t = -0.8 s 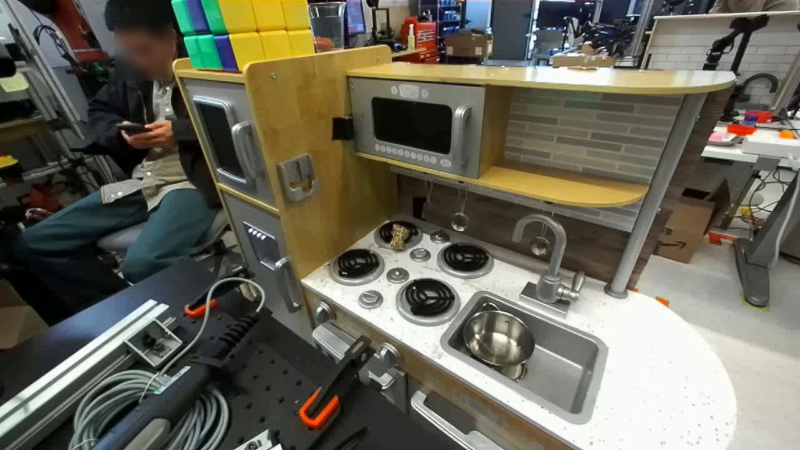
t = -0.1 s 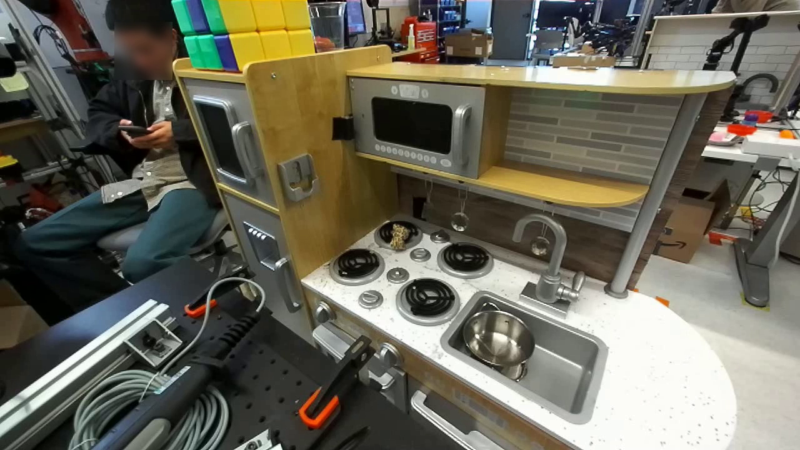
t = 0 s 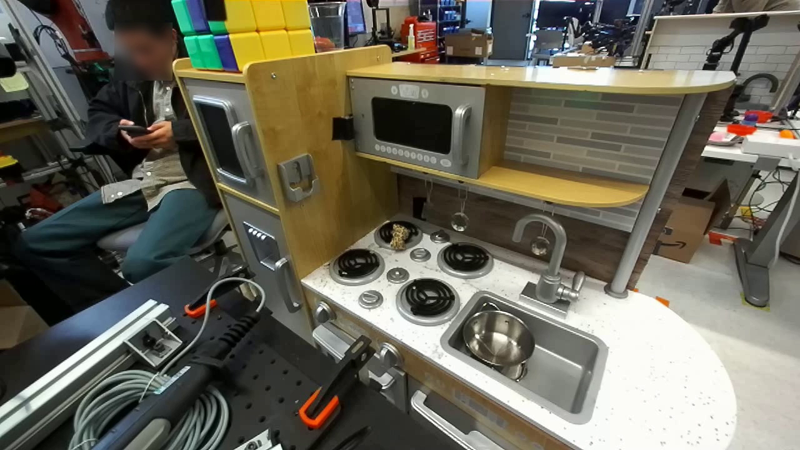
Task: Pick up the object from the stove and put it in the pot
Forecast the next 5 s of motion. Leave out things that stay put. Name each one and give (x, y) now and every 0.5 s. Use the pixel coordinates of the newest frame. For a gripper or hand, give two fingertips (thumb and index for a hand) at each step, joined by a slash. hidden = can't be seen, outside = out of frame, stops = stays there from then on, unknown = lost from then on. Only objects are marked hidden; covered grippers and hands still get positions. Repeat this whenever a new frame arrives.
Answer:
gripper: (217, 19)/outside (337, 127)/(312, 103) (372, 165)/(348, 142) (383, 178)/(359, 157) (411, 224)/(387, 203) (406, 238)/(386, 216) (413, 242)/(392, 219) (403, 243)/(382, 221) (413, 226)/(392, 205) (420, 229)/(401, 207) (418, 244)/(400, 220)

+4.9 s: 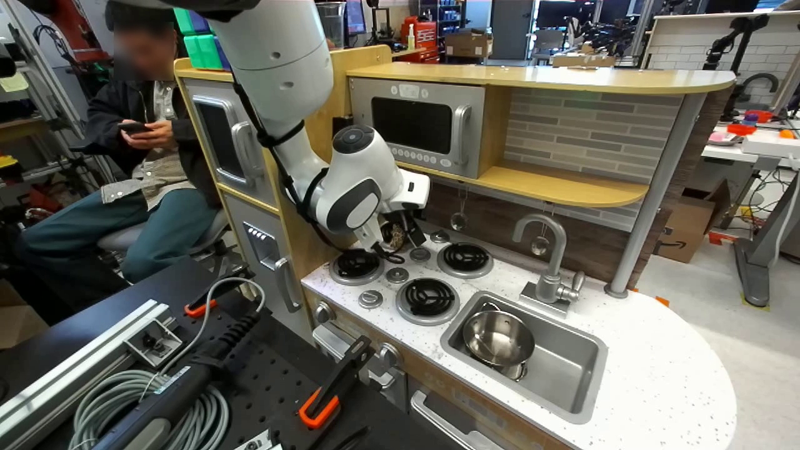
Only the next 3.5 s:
small tan spotted toy: (399, 236) (399, 236) (399, 236) (384, 234) (221, 235) (478, 266) (482, 304) (487, 341)
hand on the left: (128, 121)/(135, 132) (127, 121)/(134, 134) (126, 121)/(134, 135) (174, 123)/(182, 135) (708, 124)/(714, 136) (127, 122)/(135, 134) stops
gripper: (419, 242)/(400, 219) (412, 253)/(395, 229) (407, 254)/(393, 235) (396, 243)/(393, 239) (405, 228)/(405, 227) (475, 269)/(475, 268) (473, 302)/(473, 302) (477, 316)/(477, 315)

